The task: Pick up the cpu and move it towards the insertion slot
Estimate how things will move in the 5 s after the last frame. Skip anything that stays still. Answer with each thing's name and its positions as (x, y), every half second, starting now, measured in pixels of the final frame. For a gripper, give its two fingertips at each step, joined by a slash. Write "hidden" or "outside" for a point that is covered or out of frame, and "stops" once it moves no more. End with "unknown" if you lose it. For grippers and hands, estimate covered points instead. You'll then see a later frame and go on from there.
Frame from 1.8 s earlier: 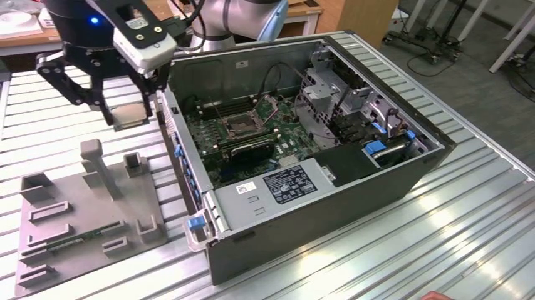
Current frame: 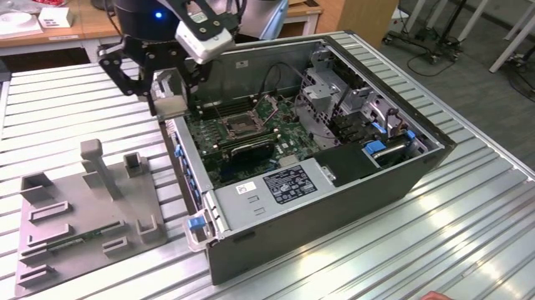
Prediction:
square silver CPU: (171, 106) (185, 103) (199, 100) (213, 97) (226, 94) (240, 92) (253, 90) (262, 88) (267, 87) (268, 86) (265, 82)
black robot gripper: (153, 114)/(190, 107) (168, 111)/(203, 103) (182, 108)/(216, 100) (197, 105)/(230, 97) (211, 102)/(243, 95) (225, 99)/(256, 92) (239, 97)/(268, 90) (249, 95)/(277, 89) (253, 94)/(281, 88) (254, 92)/(283, 87) (251, 88)/(278, 83)

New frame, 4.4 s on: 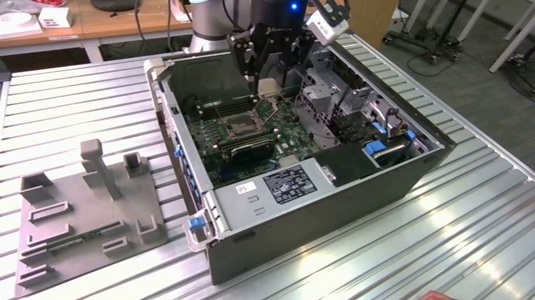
square silver CPU: (269, 87) (265, 83) (261, 79) (258, 76) (255, 73) (252, 70) (250, 70) (250, 72) stops
black robot gripper: (255, 93)/(283, 88) (251, 89)/(279, 83) (248, 84)/(275, 79) (245, 81)/(271, 76) (242, 78)/(268, 73) (239, 75)/(264, 70) (237, 76)/(262, 71) (238, 78)/(262, 73) stops

